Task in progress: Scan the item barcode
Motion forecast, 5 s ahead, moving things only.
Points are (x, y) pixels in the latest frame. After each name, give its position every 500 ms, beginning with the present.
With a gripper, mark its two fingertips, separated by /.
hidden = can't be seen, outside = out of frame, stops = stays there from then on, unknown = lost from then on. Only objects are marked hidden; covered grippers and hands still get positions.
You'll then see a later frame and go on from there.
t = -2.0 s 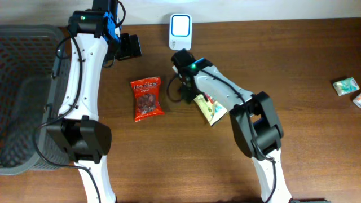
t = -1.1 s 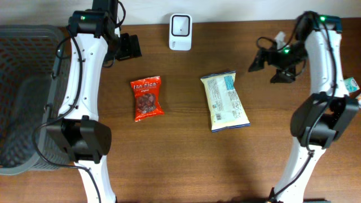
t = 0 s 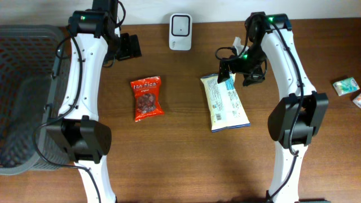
pale yellow snack bag: (225, 101) (225, 101) (223, 101) (215, 100) (214, 100) (213, 101) (269, 78) (227, 85) (221, 80) (200, 54) (212, 34)
right gripper: (244, 85)/(219, 82) (235, 81)/(211, 76) (234, 82)/(210, 79) (220, 115)/(198, 111) (255, 95)/(233, 89) (234, 92)/(233, 89) (276, 58)/(275, 56) (192, 86)/(212, 81) (231, 81)/(226, 76) (206, 61)/(205, 59) (216, 40)/(214, 38)

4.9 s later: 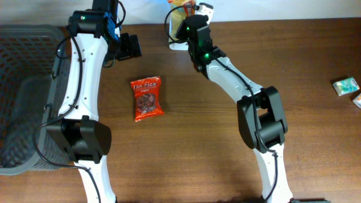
pale yellow snack bag: (181, 17) (298, 81) (346, 107) stops
red candy packet: (147, 99) (147, 99) (147, 99) (147, 99) (148, 99) (176, 92) (204, 85) (207, 84) (204, 84) stops
right gripper: (183, 28)/(181, 26) (307, 72)/(305, 70) (279, 61)/(263, 52) (168, 104)/(155, 100) (156, 117)/(156, 103) (175, 107)/(176, 98) (195, 97)/(197, 93) (206, 92)/(204, 89) (214, 88)/(207, 84) (252, 85)/(229, 77) (222, 80)/(208, 76)

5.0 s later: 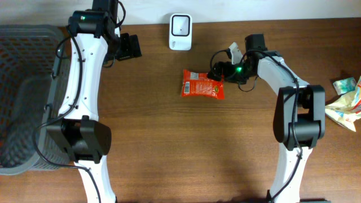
red candy packet: (203, 85) (186, 89) (186, 89) (189, 88) (213, 78) (237, 67) (221, 75) (206, 82) (206, 77) (205, 72) (206, 66)
right gripper: (222, 80)/(208, 76) (234, 78)/(223, 74) (200, 99)/(177, 82) (194, 101)/(180, 87) (211, 79)/(209, 76) (230, 66)/(228, 63) (219, 75)/(218, 72) (209, 84)/(207, 81) (209, 79)/(207, 76) (210, 75)/(207, 71) (213, 62)/(204, 57)

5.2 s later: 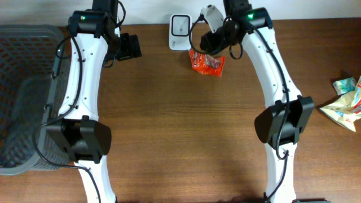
red candy packet: (206, 63) (206, 64) (206, 65) (198, 47) (179, 8) (277, 44) (328, 94) stops
right gripper: (214, 54)/(202, 48) (205, 78)/(196, 68) (200, 76)/(195, 69) (198, 54)/(196, 51) (183, 17)/(181, 15) (284, 42)/(278, 37) (335, 86)/(334, 82) (309, 108)/(347, 119) (283, 114)/(320, 117) (258, 119)/(293, 114) (251, 121)/(284, 116)

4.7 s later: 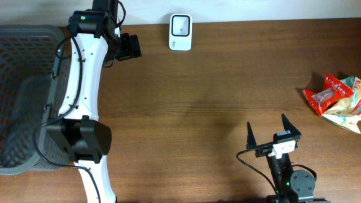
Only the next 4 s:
left gripper: (107, 58)/(139, 54) (107, 58)/(139, 54) (107, 58)/(139, 55) (103, 62)/(143, 61) (103, 101)/(139, 106) (97, 124)/(130, 126) (90, 127)/(123, 125) stops

